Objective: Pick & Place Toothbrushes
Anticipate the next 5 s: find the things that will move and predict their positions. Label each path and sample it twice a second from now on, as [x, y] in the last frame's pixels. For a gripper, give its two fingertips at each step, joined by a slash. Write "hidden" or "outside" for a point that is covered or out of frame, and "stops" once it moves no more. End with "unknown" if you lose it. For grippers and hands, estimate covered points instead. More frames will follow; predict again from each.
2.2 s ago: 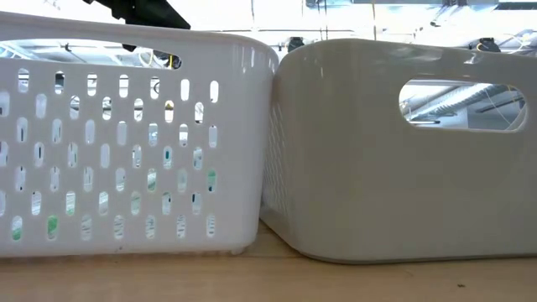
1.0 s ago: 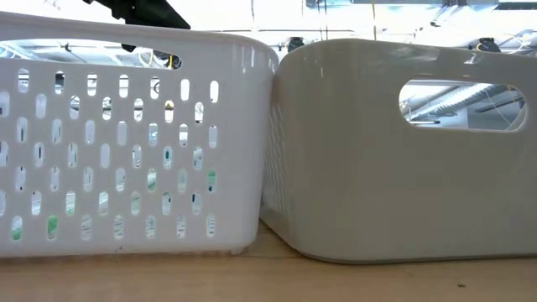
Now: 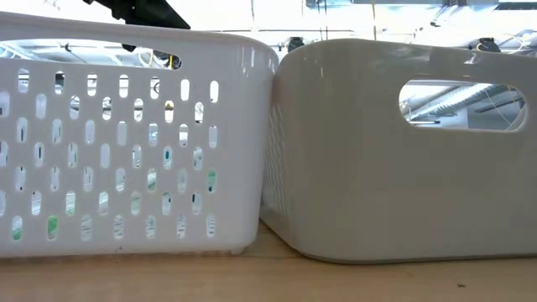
blue packaged toothbrush: hidden hidden hidden hidden hidden hidden [355, 7] [336, 7] [312, 4] [288, 1] [277, 3]
left gripper: [190, 27]/[185, 26] [190, 27]/[185, 26] [190, 27]/[185, 26] [190, 27]/[185, 26] outside outside outside outside [293, 8]/[285, 0] [292, 13]/[288, 0] [292, 14]/[291, 2]

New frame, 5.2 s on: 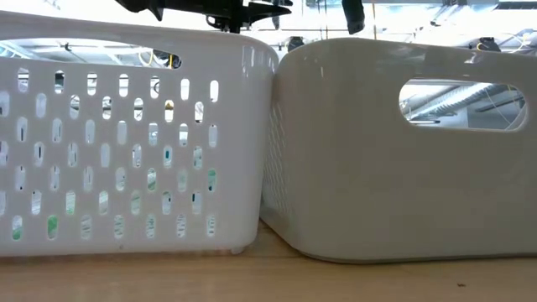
blue packaged toothbrush: [276, 5] [274, 7] [265, 12] hidden [198, 112] hidden [146, 77] [157, 90] [168, 110] [168, 116] hidden
left gripper: [292, 12]/[293, 3] [291, 17]/[292, 9] [283, 28]/[284, 20] [229, 75]/[228, 69] [197, 101]/[194, 96] [171, 107]/[167, 102] [143, 107]/[138, 102] [159, 113]/[154, 107] [163, 121]/[158, 115] [164, 122]/[155, 114] [170, 126]/[148, 113]
right gripper: outside [277, 0]/[280, 0] [298, 20]/[304, 18] [337, 50]/[349, 52] stops

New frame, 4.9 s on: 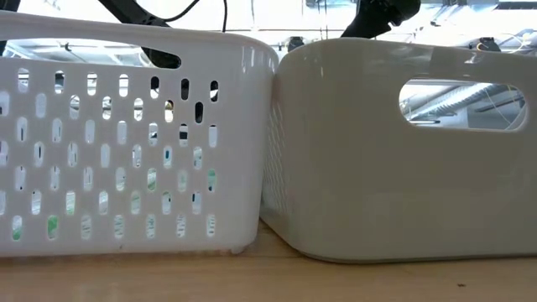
left gripper: [170, 127]/[148, 113] [170, 122]/[147, 111] [170, 126]/[148, 114] [170, 127]/[148, 115] [172, 118]/[149, 110] [169, 91]/[151, 86] outside outside [138, 0]/[130, 0] [131, 11]/[125, 10] [120, 19]/[114, 16]
right gripper: [335, 50]/[347, 52] [335, 50]/[347, 52] [333, 50]/[344, 52] [332, 50]/[344, 52] [333, 50]/[345, 52] [336, 49]/[348, 51] outside [391, 0]/[398, 0] [404, 7]/[410, 6] [421, 24]/[427, 21] [431, 37]/[436, 34]

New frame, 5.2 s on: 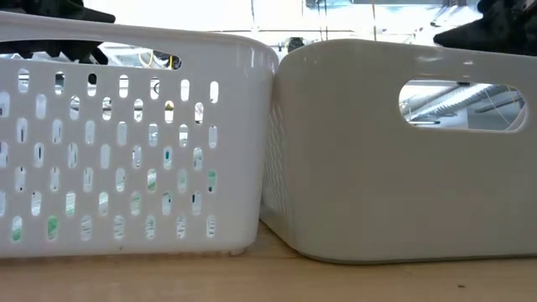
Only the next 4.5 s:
left gripper: [116, 19]/[110, 16] [126, 54]/[120, 47] [111, 52]/[105, 46] [96, 50]/[91, 45] stops
right gripper: [433, 39]/[439, 37] [431, 74]/[438, 70] [438, 69]/[445, 65] [445, 64]/[451, 60] stops

